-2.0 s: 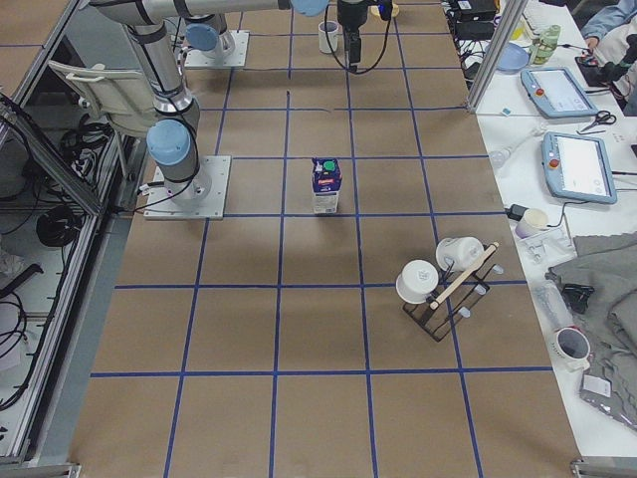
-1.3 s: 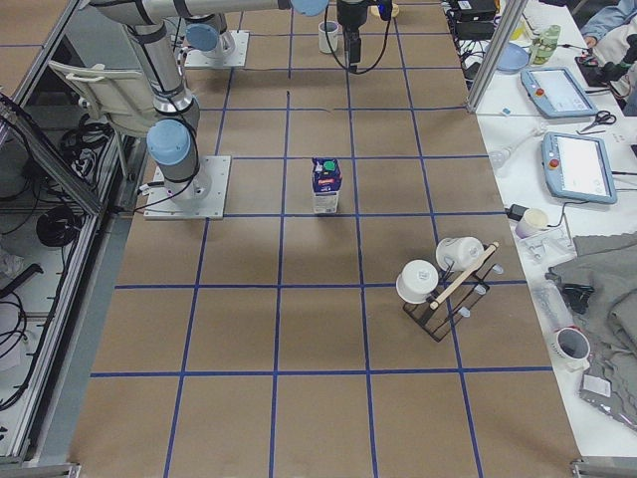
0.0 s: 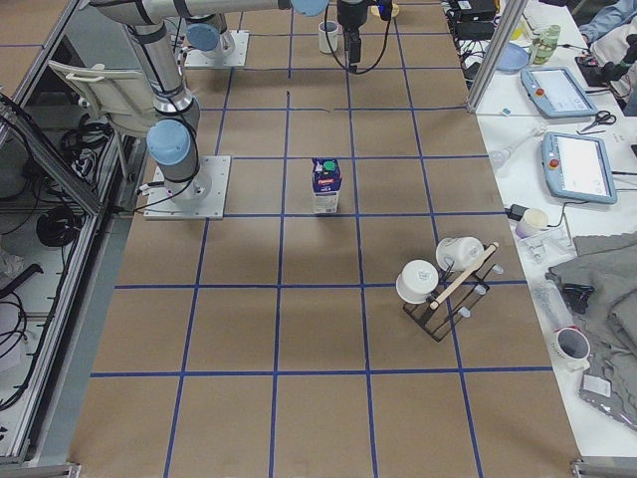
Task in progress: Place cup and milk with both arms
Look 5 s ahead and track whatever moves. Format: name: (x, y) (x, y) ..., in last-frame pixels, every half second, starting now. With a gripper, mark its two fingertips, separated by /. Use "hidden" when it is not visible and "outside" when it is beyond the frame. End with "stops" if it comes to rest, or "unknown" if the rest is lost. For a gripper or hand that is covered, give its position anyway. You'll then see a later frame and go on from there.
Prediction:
left gripper: outside outside outside outside outside outside (327, 14)/(333, 14) (327, 26)/(333, 26) (327, 29)/(333, 29) stops

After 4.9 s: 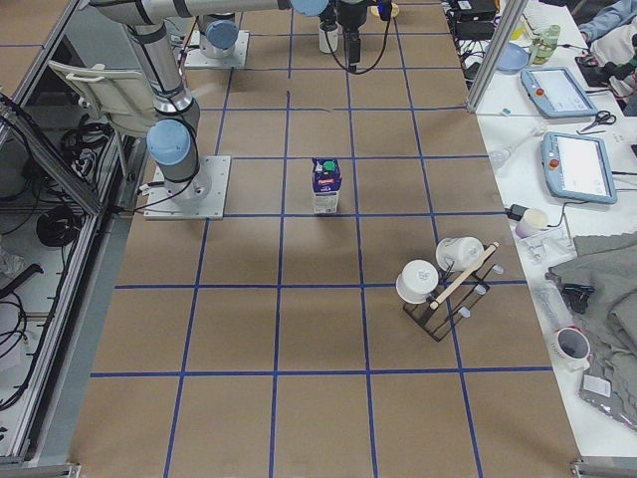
white cup: (328, 37) (345, 35) (361, 34) (365, 59) (367, 75) (368, 87) (368, 97) stops
left gripper: (327, 30)/(331, 30) (344, 27)/(348, 27) (360, 25)/(364, 25) (364, 49)/(368, 49) (366, 65)/(370, 65) (367, 76)/(371, 76) (367, 84)/(372, 84) (366, 72)/(373, 72) (363, 54)/(371, 54) outside outside
right gripper: (353, 73)/(351, 62) (353, 73)/(351, 62) (353, 73)/(351, 62) (353, 74)/(351, 63) (352, 75)/(350, 64) (352, 76)/(350, 65) (352, 81)/(350, 70) (351, 112)/(350, 100) (346, 148)/(346, 133) (336, 175)/(334, 159) (336, 173)/(335, 161)

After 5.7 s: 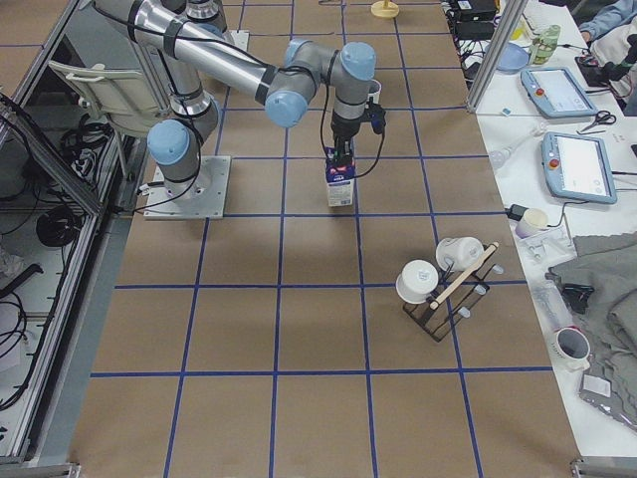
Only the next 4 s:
blue and white milk carton: (340, 178) (371, 139) (381, 117) (378, 107) stops
right gripper: (340, 161)/(340, 155) (372, 119)/(372, 113) (382, 97)/(382, 91) (380, 87)/(380, 81) (379, 89)/(379, 79) (371, 83)/(370, 70) (355, 69)/(354, 57) (350, 68)/(349, 56) (353, 74)/(351, 63)

